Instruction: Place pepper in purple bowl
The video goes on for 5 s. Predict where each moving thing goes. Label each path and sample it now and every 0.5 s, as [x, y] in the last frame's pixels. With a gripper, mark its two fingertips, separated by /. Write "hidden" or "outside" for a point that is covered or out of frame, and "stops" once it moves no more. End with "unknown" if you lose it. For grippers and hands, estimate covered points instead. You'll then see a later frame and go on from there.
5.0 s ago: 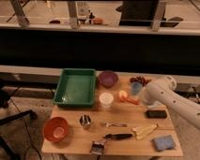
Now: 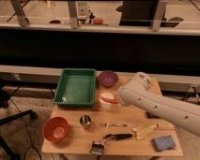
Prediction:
red chili pepper: [111, 101] [109, 101] [108, 101] [106, 99] [104, 97] [103, 96] [101, 94] [99, 92] [98, 91] [96, 89] [94, 87]
robot's right gripper: [119, 99]/[118, 98] [117, 99]/[117, 97] [116, 99]/[116, 98] [113, 95]/[113, 93] [111, 90]/[111, 88] [111, 86]/[111, 84] [111, 87]/[111, 85] [108, 86]/[108, 85] [106, 86]/[106, 85] [104, 86]/[104, 85] [102, 87]/[102, 85]

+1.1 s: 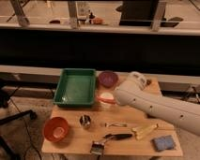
red chili pepper: [107, 101] [106, 99] [104, 97] [102, 95] [101, 94] [99, 92] [97, 90] [95, 89] [94, 86] [94, 82] [94, 78]
robot's right gripper: [116, 99]/[116, 98] [112, 94]/[112, 92] [111, 89]/[111, 88] [111, 86]/[111, 84] [110, 86]/[110, 85] [108, 86]/[108, 85] [106, 86]/[106, 85] [103, 87]/[103, 85] [102, 86]/[102, 85] [101, 86]/[100, 85] [100, 84]/[100, 82]

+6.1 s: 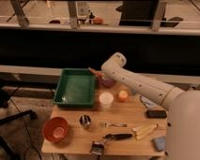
red chili pepper: [98, 73] [98, 73] [100, 72] [101, 72] [101, 72] [101, 72] [101, 71] [104, 75] [106, 79] stops
robot's right gripper: [103, 73]/[103, 72] [104, 72]/[104, 71] [105, 72]/[105, 70] [107, 72]/[107, 70] [107, 72]/[107, 71] [107, 71]/[107, 70] [107, 74]/[108, 67] [109, 78]/[110, 61] [108, 78]/[110, 61] [108, 77]/[110, 62] [110, 73]/[111, 65]

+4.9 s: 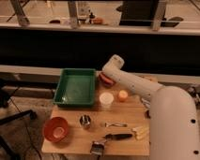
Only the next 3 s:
robot's right gripper: [110, 74]/[111, 65] [111, 72]/[112, 65] [112, 71]/[112, 66] [113, 71]/[113, 65] [113, 70]/[114, 65] [114, 69]/[114, 65] [114, 68]/[114, 65]

